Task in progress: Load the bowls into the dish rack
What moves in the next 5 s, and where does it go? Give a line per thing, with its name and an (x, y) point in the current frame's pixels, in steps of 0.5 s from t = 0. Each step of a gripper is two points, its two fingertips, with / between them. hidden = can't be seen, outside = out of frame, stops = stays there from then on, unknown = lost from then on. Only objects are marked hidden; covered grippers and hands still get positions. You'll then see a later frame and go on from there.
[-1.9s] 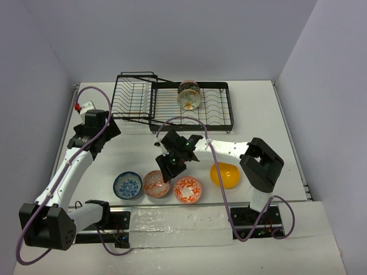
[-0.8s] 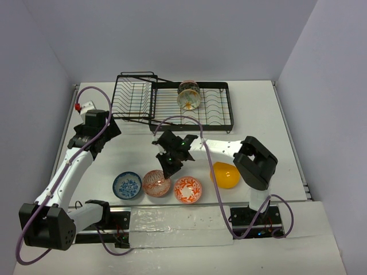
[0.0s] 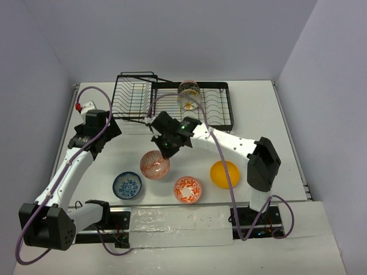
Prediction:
red-brown patterned bowl: (155, 165) (180, 132) (192, 108) (195, 96) (194, 96) (193, 100) (191, 106) (190, 110) (190, 111) (190, 112) (190, 114)
robot's right gripper: (164, 157)/(165, 157) (190, 122)/(191, 121) (213, 96)/(214, 96) (205, 91)/(205, 91) (202, 91)/(203, 91) (200, 96)/(201, 96) (198, 103)/(198, 102) (196, 105)/(197, 105) (196, 105)/(196, 104) (195, 106)/(197, 105) (194, 111)/(199, 106)

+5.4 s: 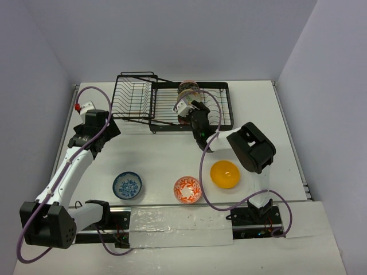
robot's right gripper: (192, 110)/(201, 102) (192, 111)/(204, 101) (191, 111)/(205, 98) (191, 116)/(205, 103) (186, 117)/(204, 107) (158, 155)/(172, 142) (168, 179)/(182, 168) (183, 183)/(199, 174) (192, 190)/(207, 183) (192, 192)/(205, 187) (192, 188)/(201, 185)

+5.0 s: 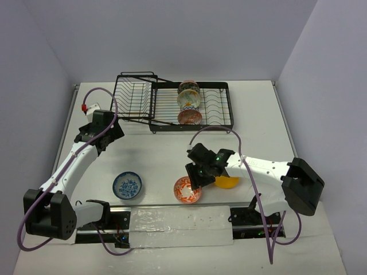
orange and white floral bowl: (188, 190) (188, 190) (185, 186) (181, 165) (197, 133) (223, 105) (223, 92) (224, 82) (220, 76) (217, 78) (217, 87)
robot's right gripper: (192, 189)/(201, 186) (194, 183)/(198, 182) (195, 181)/(196, 180) (186, 159)/(187, 159) (206, 128)/(206, 127) (237, 101)/(238, 101) (236, 85)/(236, 85) (235, 73)/(236, 73) (224, 71)/(225, 71) (220, 72)/(220, 71) (226, 80)/(227, 79)

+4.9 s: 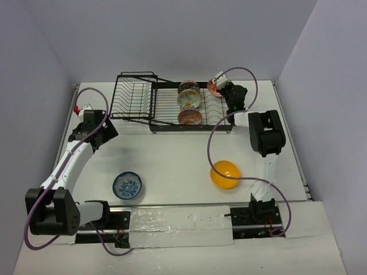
orange and white floral bowl: (217, 87) (215, 87) (213, 89) (213, 87) (213, 87) (212, 91) stops
robot's left gripper: (94, 143)/(112, 133) (94, 144)/(111, 134) (95, 145)/(112, 135) (96, 146)/(113, 136) (97, 146)/(114, 136) (97, 146)/(114, 136) (97, 146)/(115, 136) (97, 145)/(114, 135) (95, 142)/(113, 132) (91, 145)/(108, 133) (85, 145)/(102, 132)
robot's right gripper: (226, 80)/(226, 80) (224, 80)/(225, 80) (223, 83)/(224, 82) (223, 81)/(223, 80) (221, 80)/(222, 80) (218, 88)/(223, 84) (215, 85)/(230, 76) (204, 88)/(219, 80) (159, 119)/(165, 113) (143, 171)/(155, 168) (131, 181)/(145, 176)

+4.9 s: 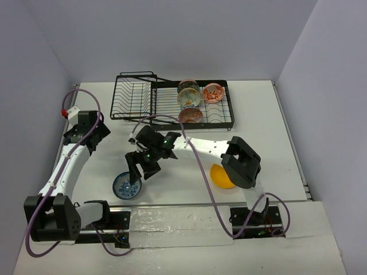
blue floral bowl: (127, 186) (127, 186) (128, 183) (132, 180) (152, 148) (196, 123) (214, 96) (215, 92) (216, 92) (219, 99) (219, 101)
robot's right gripper: (131, 183)/(144, 179) (134, 177)/(147, 172) (137, 178)/(142, 177) (141, 177)/(141, 177) (161, 139)/(162, 139) (208, 117)/(209, 117) (228, 92)/(229, 91) (229, 86)/(230, 86) (222, 85)/(223, 84) (228, 92)/(228, 92) (228, 94)/(228, 94)

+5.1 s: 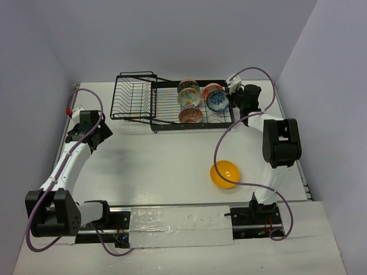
blue floral bowl: (218, 101) (218, 102) (213, 101) (214, 101) (215, 103) (215, 108) stops
robot's left gripper: (89, 144)/(105, 133) (89, 144)/(105, 133) (89, 143)/(105, 132) (90, 143)/(106, 131) (89, 142)/(106, 130) (89, 141)/(106, 130) (89, 141)/(106, 130) (89, 141)/(106, 130) (91, 139)/(108, 128) (96, 139)/(114, 128) (99, 138)/(117, 129)
robot's right gripper: (227, 94)/(227, 94) (228, 95)/(228, 95) (222, 94)/(222, 94) (223, 94)/(224, 93) (225, 96)/(225, 96) (222, 102)/(226, 99) (222, 105)/(229, 98) (214, 102)/(227, 91) (201, 93)/(215, 87) (197, 139)/(216, 139) (224, 163)/(241, 168)

